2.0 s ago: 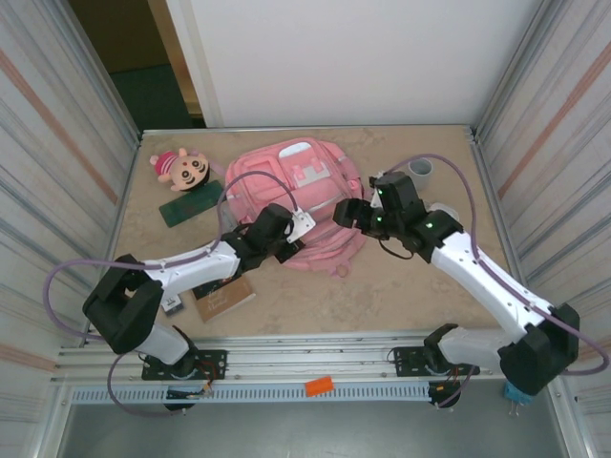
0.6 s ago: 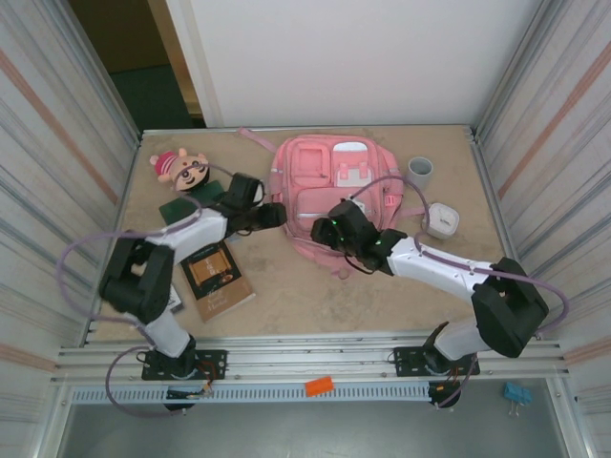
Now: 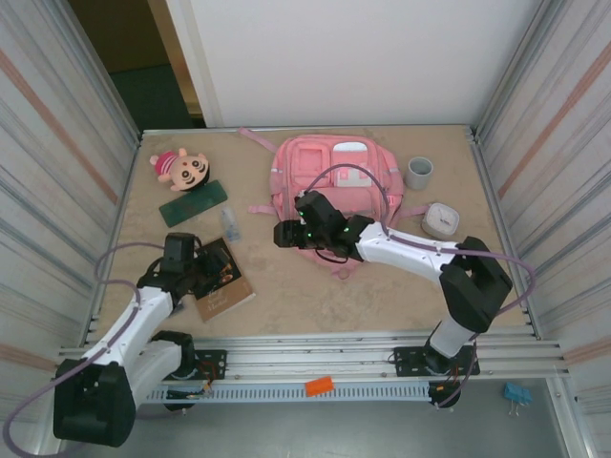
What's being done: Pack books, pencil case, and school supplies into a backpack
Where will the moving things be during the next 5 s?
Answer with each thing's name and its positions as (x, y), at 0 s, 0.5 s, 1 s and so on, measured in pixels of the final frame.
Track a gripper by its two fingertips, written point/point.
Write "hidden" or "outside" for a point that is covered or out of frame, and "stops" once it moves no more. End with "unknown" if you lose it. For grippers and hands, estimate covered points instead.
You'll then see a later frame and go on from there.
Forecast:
black and brown book: (218, 279) (240, 268) (240, 268) (240, 268) (240, 268) (243, 264) (243, 259) (238, 239) (276, 220) (284, 205) (286, 202)
robot's left gripper: (209, 271)/(223, 258) (236, 266)/(251, 256) (215, 263)/(228, 250) (211, 281)/(224, 267) (213, 287)/(226, 273) (222, 281)/(232, 270) (231, 274)/(239, 264) (230, 251)/(233, 249) (266, 235)/(268, 237) (267, 222)/(267, 224) (268, 220)/(269, 222)
robot's right gripper: (279, 231)/(299, 231) (274, 238)/(295, 238) (266, 254)/(284, 254) (259, 259)/(274, 259) (265, 260)/(270, 260) (267, 257)/(271, 257) (268, 256)/(272, 256) (279, 244)/(291, 244) (303, 232)/(321, 226) (305, 221)/(320, 211) (301, 233)/(306, 224)

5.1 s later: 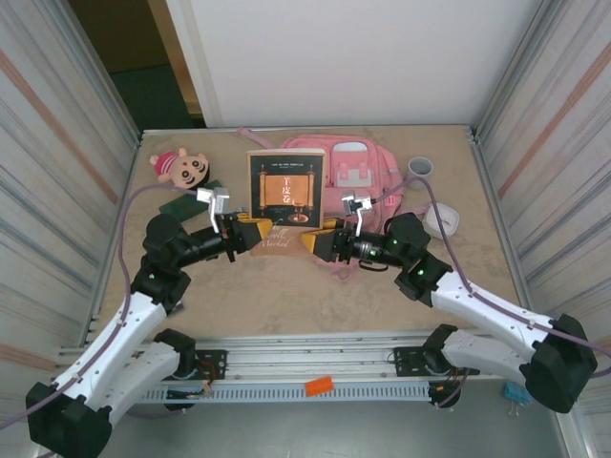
black and brown book: (286, 202) (297, 213) (285, 246) (270, 275) (275, 279) (291, 260) (307, 231) (331, 215) (380, 220) (399, 229) (410, 233)
robot's left gripper: (269, 219)/(270, 221) (265, 217)/(275, 226) (245, 223)/(258, 255) (247, 256)/(251, 287) (252, 276)/(253, 283) (262, 249)/(263, 253) (276, 225)/(277, 228) (277, 214)/(283, 228) (310, 218)/(319, 243) (340, 209)/(344, 237) (334, 210)/(337, 232)
robot's right gripper: (303, 232)/(308, 225) (309, 236)/(312, 234) (304, 269)/(306, 265) (298, 292)/(299, 287) (296, 291)/(298, 284) (330, 254)/(349, 231) (333, 250)/(343, 234) (344, 238)/(346, 236) (386, 237)/(389, 238) (397, 247)/(400, 249) (406, 249)/(408, 250)

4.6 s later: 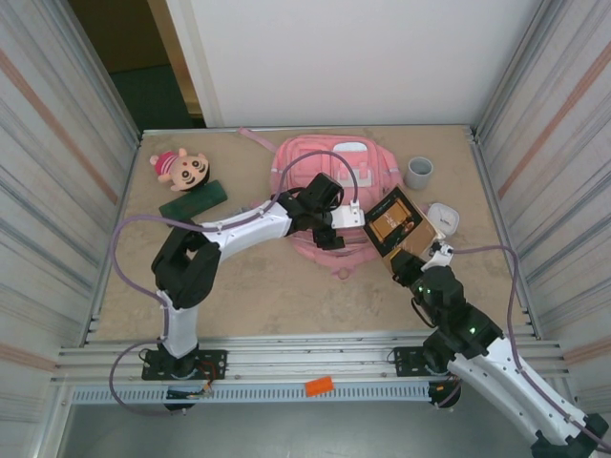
pink backpack: (336, 199) (333, 203) (330, 206) (328, 206) stops
black and brown book: (402, 231) (412, 234) (422, 237) (404, 235) (385, 233) (368, 229) (358, 217) (347, 205) (338, 197) stops
robot's left gripper: (339, 210)/(343, 238) (332, 213)/(334, 227) (324, 217)/(324, 217) (322, 187)/(322, 187) (325, 183)/(325, 183) (322, 177)/(322, 177) (320, 176)/(320, 176) (321, 171)/(321, 171) (321, 168)/(321, 168) (320, 171)/(320, 171) (318, 178)/(318, 178)
robot's right gripper: (400, 248)/(403, 249) (406, 249)/(409, 251) (419, 253)/(422, 255) (413, 254)/(417, 256) (387, 250)/(390, 252) (373, 239)/(375, 242) (348, 210)/(349, 213) (336, 202)/(337, 205) (328, 195)/(334, 211) (334, 209)/(342, 230) (359, 208)/(372, 226)

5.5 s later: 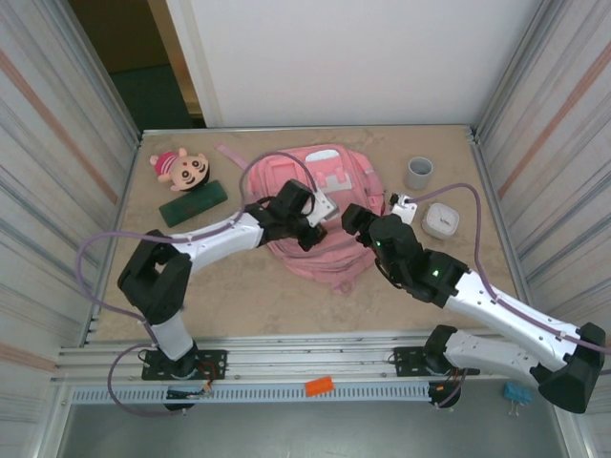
pink backpack: (317, 212) (317, 212) (317, 212) (317, 210) (321, 203) (326, 199) (327, 201) (329, 200) (322, 203) (319, 210) (317, 217)
robot's left gripper: (325, 231)/(325, 231) (300, 206)/(316, 216) (255, 225)/(273, 223) (249, 226)/(266, 223) (248, 224)/(266, 226) (266, 237)/(282, 243) (266, 222)/(278, 227) (284, 229)/(284, 229) (304, 253)/(304, 254) (288, 237)/(301, 264) (302, 237)/(307, 265)
robot's right gripper: (355, 204)/(380, 216) (335, 208)/(364, 203) (314, 258)/(326, 231) (311, 267)/(314, 250) (324, 235)/(324, 234) (339, 217)/(339, 216) (338, 217)/(338, 216) (337, 214)/(338, 213) (322, 228)/(322, 227) (334, 235)/(334, 234) (336, 248)/(336, 247)

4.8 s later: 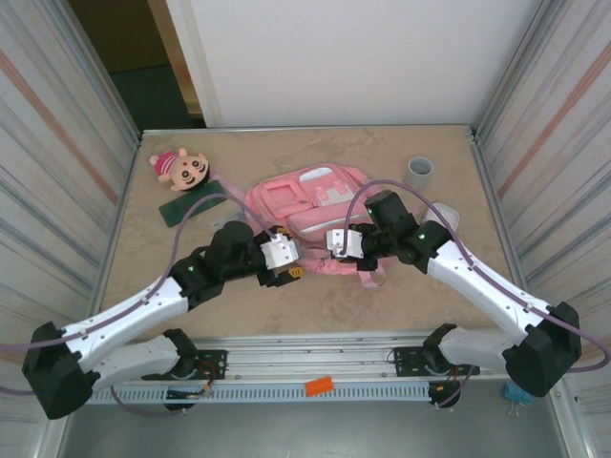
robot's left gripper: (292, 238)/(302, 266) (313, 250)/(313, 251) (312, 254)/(313, 255) (314, 252)/(315, 254) (317, 249)/(318, 250) (318, 245)/(319, 246) (318, 244)/(319, 245) (318, 244)/(319, 245) (317, 246)/(318, 247) (316, 244)/(317, 246) (312, 243)/(313, 244)
robot's right gripper: (337, 250)/(337, 248) (343, 246)/(344, 242) (347, 216)/(363, 210) (340, 246)/(357, 242) (328, 248)/(347, 245) (333, 244)/(345, 242) (335, 242)/(346, 241) (334, 240)/(342, 239) (329, 244)/(341, 242) (336, 242)/(338, 242) (335, 245)/(336, 244)

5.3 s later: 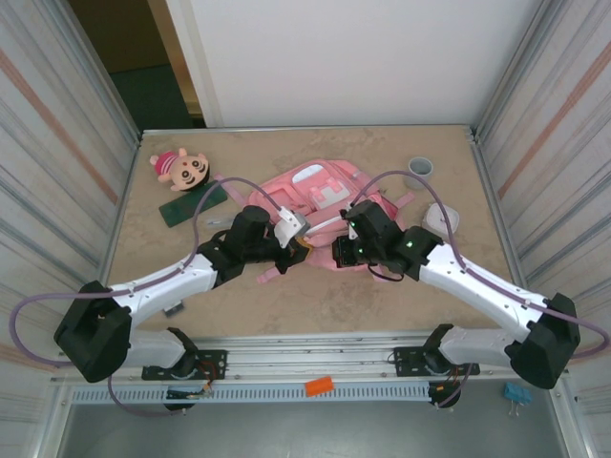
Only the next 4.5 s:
pink backpack: (320, 215) (318, 216) (317, 217) (325, 216) (332, 215) (335, 215) (336, 214) (335, 212) (322, 210) (313, 211)
robot's left gripper: (310, 244)/(311, 246) (295, 236)/(306, 248) (269, 236)/(288, 235) (281, 213)/(298, 208) (267, 217)/(283, 209) (275, 248)/(285, 240) (288, 247)/(289, 245) (282, 235)/(283, 234) (269, 227)/(270, 227) (239, 220)/(254, 216)
robot's right gripper: (337, 246)/(338, 246) (343, 253)/(344, 253) (334, 264)/(335, 264) (319, 264)/(319, 264) (298, 259)/(299, 259) (296, 260)/(297, 260) (300, 260)/(301, 260) (333, 257)/(333, 257) (335, 256)/(335, 256) (327, 260)/(327, 260)

